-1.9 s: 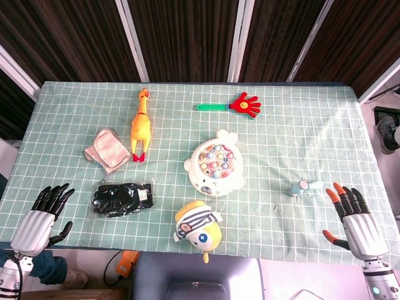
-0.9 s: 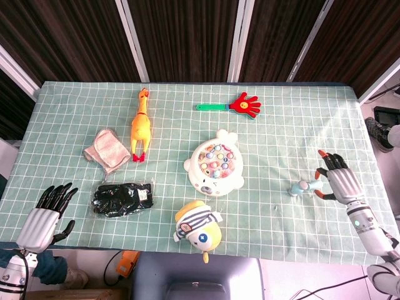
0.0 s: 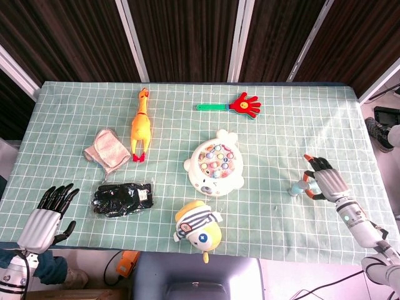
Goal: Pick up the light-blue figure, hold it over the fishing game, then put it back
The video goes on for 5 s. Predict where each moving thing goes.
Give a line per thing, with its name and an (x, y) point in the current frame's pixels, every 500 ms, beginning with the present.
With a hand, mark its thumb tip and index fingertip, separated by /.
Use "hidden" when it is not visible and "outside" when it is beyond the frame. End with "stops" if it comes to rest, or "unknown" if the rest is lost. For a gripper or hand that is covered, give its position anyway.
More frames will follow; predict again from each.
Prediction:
right robot hand: (306, 190)/(305, 181) (304, 190)/(303, 181) (303, 191)/(301, 181) (304, 192)/(303, 181) (303, 191)/(303, 181) (304, 192)/(304, 181) (303, 193)/(303, 182) (302, 195)/(303, 183) (301, 196)/(303, 184) (301, 196)/(303, 185) (302, 186)/(304, 175)

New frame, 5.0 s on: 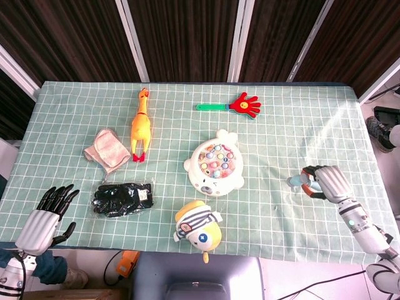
light-blue toy figure: (304, 182) (272, 164) (234, 162) (221, 166) (225, 168) (226, 167) (224, 164) (221, 160) (220, 153) stops
left robot hand: (74, 223)/(79, 191) (72, 222)/(76, 190) (69, 222)/(73, 189) (68, 222)/(71, 189) (68, 221)/(70, 188) (66, 221)/(69, 188) (65, 220)/(68, 187) (65, 220)/(67, 186) (62, 219)/(63, 185) (59, 217)/(59, 183) (58, 217)/(58, 183)
right robot hand: (302, 186)/(304, 175) (271, 167)/(269, 155) (232, 166)/(228, 154) (217, 172)/(212, 158) (221, 173)/(215, 160) (222, 173)/(216, 160) (220, 170)/(214, 156) (219, 167)/(212, 153) (217, 160)/(212, 146) (215, 157)/(210, 143) (216, 157)/(210, 144)

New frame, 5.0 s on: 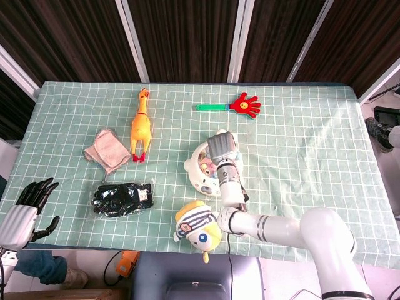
light-blue toy figure: (219, 152) (242, 149) (288, 164) (292, 170) (295, 174) (296, 174) stops
left robot hand: (58, 217)/(58, 183) (62, 220)/(64, 187) (73, 223)/(78, 191) stops
right robot hand: (216, 157)/(210, 144) (241, 154)/(238, 141) (286, 168)/(287, 156) (289, 175)/(290, 163) (292, 179)/(293, 167) (293, 178)/(294, 167) (295, 178)/(296, 166) (297, 178)/(297, 165) (298, 179)/(298, 167) stops

